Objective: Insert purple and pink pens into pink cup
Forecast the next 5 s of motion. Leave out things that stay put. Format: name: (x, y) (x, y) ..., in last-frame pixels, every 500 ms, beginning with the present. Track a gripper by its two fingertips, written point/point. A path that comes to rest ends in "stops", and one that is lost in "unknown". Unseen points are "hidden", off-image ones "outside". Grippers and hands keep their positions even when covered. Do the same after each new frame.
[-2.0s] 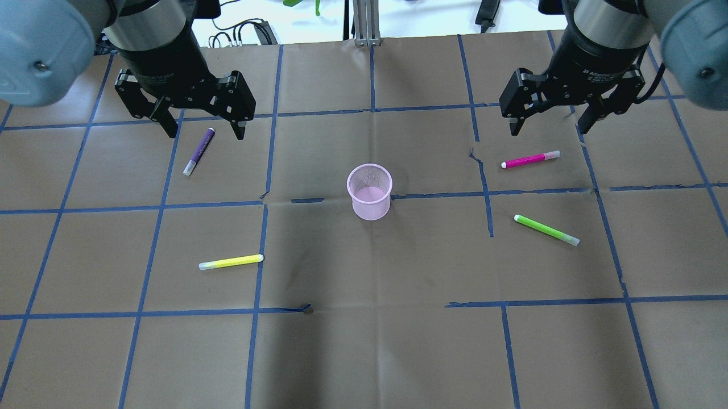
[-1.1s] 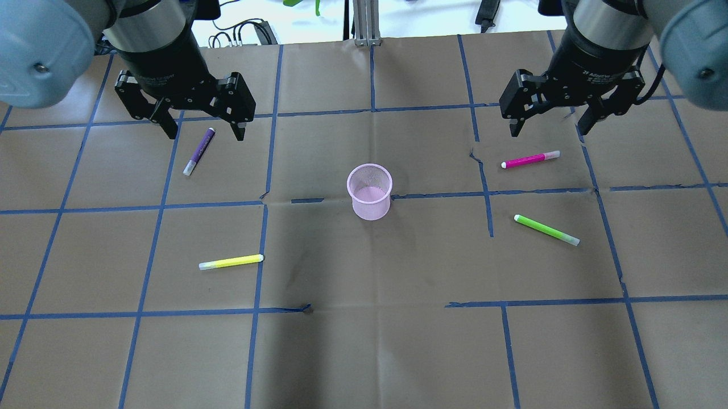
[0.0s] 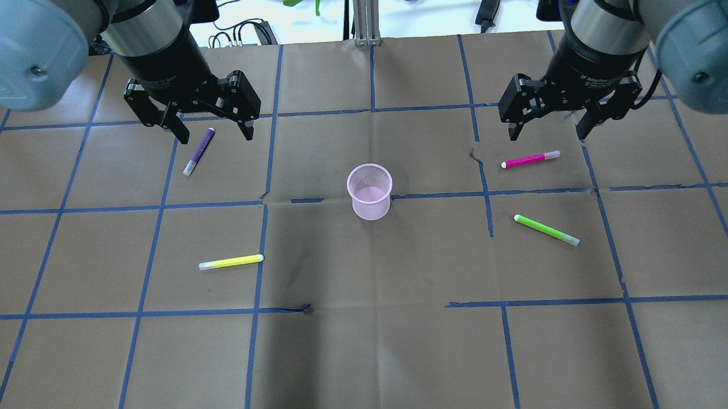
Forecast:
robot's left gripper: (191, 140)/(249, 136) (190, 138)/(247, 138) (175, 117)/(225, 120) (171, 112)/(219, 113) (184, 109)/(226, 112) (193, 111)/(231, 116) (183, 124)/(216, 131) (185, 134)/(216, 141) (188, 136)/(217, 142) (192, 136)/(219, 142) (204, 140)/(214, 142)
robot's right gripper: (514, 136)/(575, 135) (514, 136)/(576, 136) (540, 130)/(599, 126) (598, 118)/(646, 96) (618, 120)/(641, 80) (604, 153)/(607, 112) (579, 178)/(577, 142) (568, 174)/(562, 140) (550, 166)/(543, 132) (536, 172)/(528, 138) (533, 171)/(525, 137)

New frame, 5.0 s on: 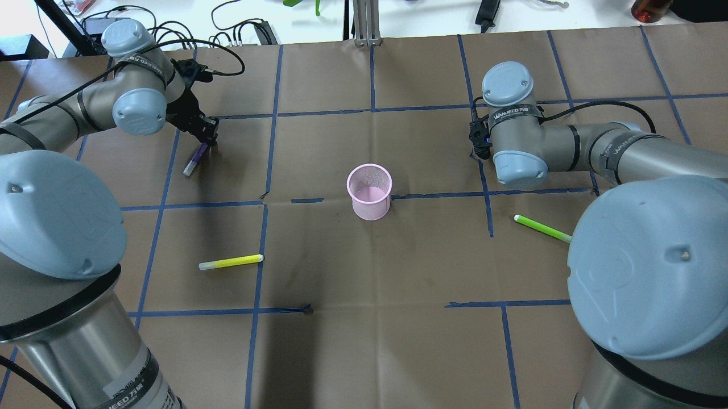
purple pen: (199, 152) (201, 148) (200, 139) (196, 135) (183, 139) (179, 145) (192, 151) (205, 158) (208, 161) (208, 161) (214, 156)
robot's left gripper: (204, 140)/(214, 142) (206, 137)/(212, 138) (205, 126)/(211, 127) (204, 119)/(212, 120) (189, 122)/(198, 122) (177, 126)/(187, 126) (193, 131)/(203, 131) (209, 141)/(220, 140) (210, 143)/(220, 143) (210, 143)/(220, 142) (213, 136)/(224, 136)
robot's right gripper: (533, 171)/(525, 137) (533, 170)/(525, 136) (533, 165)/(528, 141) (533, 169)/(527, 146) (536, 165)/(532, 150) (536, 161)/(534, 154) (535, 159)/(533, 153) (542, 148)/(541, 142) (554, 128)/(552, 121) (547, 117)/(546, 109) (534, 118)/(534, 109)

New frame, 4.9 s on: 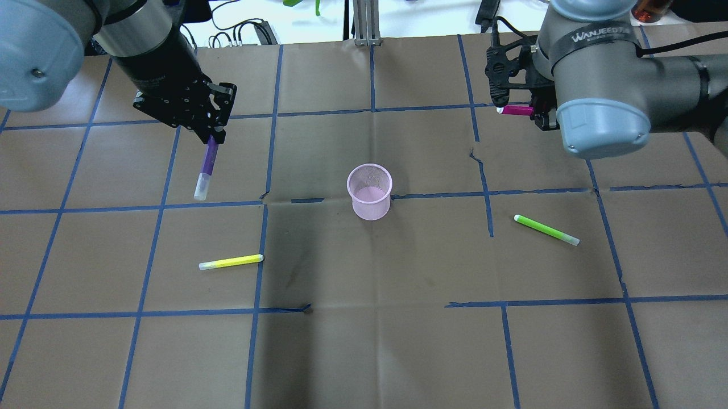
purple pen: (210, 159) (221, 148) (227, 150) (232, 155) (247, 161) (265, 164) (299, 151) (337, 139) (370, 144) (372, 158) (373, 168)
robot's left gripper: (211, 140)/(222, 140) (223, 127)/(232, 127) (232, 127)/(241, 128) (239, 132)/(247, 134) (252, 140)/(260, 142) (268, 145)/(275, 147) (302, 130)/(309, 133) (343, 118)/(350, 122) (372, 125)/(378, 128) (375, 138)/(382, 141) (377, 149)/(383, 151)

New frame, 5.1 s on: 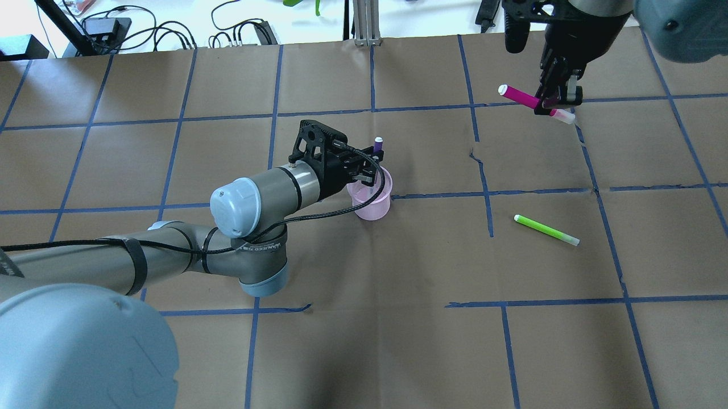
purple pen: (373, 170) (374, 187) stops
pink pen: (537, 105) (537, 105) (537, 105) (536, 105) (529, 105) (495, 111) (448, 120) (399, 130) (350, 140) (339, 152) (345, 165)
robot's left gripper: (376, 150)/(383, 153) (362, 145)/(390, 158) (353, 130)/(389, 143) (336, 90)/(377, 97) (292, 62)/(342, 64) (217, 106)/(272, 108) (177, 132)/(235, 128) stops
robot's right gripper: (540, 113)/(540, 104) (540, 113)/(539, 104) (540, 113)/(539, 104) (539, 113)/(539, 104) (535, 114)/(534, 105) (505, 116)/(505, 108) (444, 129)/(446, 122) (378, 132)/(381, 125) (342, 145)/(345, 138) (340, 166)/(343, 159) (345, 170)/(349, 163)

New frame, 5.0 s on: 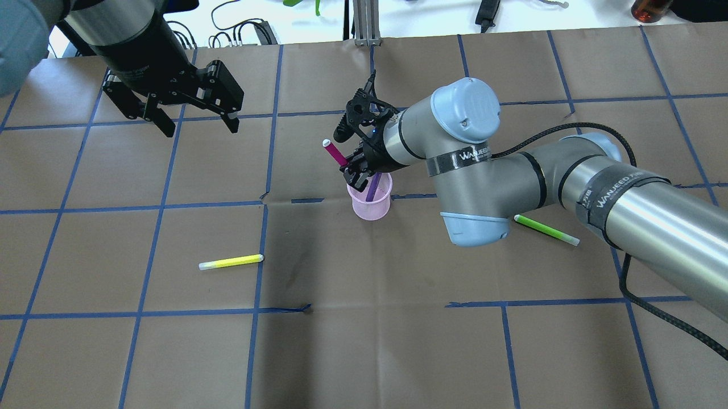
pink pen: (345, 165) (353, 174) (363, 186) stops
robot's right gripper: (345, 170)/(349, 163) (353, 180)/(357, 173) (351, 186)/(362, 166) (352, 173)/(375, 138) (397, 139)/(426, 108) (492, 124)/(533, 106) (499, 128)/(551, 128) (493, 134)/(550, 135) (523, 122)/(587, 122) (522, 111)/(585, 113) (520, 109)/(584, 111)

